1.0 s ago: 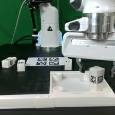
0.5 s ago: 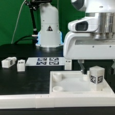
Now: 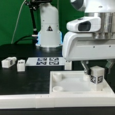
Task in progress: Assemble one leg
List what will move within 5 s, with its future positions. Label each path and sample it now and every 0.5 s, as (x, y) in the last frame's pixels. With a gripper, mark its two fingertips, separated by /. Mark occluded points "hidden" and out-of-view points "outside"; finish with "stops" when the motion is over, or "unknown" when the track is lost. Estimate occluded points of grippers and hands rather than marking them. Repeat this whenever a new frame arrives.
white table leg with tags: (97, 79) (97, 79) (96, 79) (96, 79) (97, 79) (97, 79) (97, 79) (97, 79) (93, 79) (85, 79) (88, 78)
white square tabletop: (78, 84) (78, 84) (78, 84) (78, 84) (78, 84) (78, 84) (78, 84) (78, 84) (76, 83) (69, 81) (71, 82)
gripper: (91, 74)/(103, 73) (92, 73)/(103, 74) (91, 73)/(100, 75) (88, 72)/(103, 76) (85, 73)/(108, 74) (89, 75)/(109, 73) (93, 75)/(104, 73) (93, 74)/(102, 74) (89, 73)/(99, 75) (81, 72)/(91, 75) (77, 71)/(96, 77)

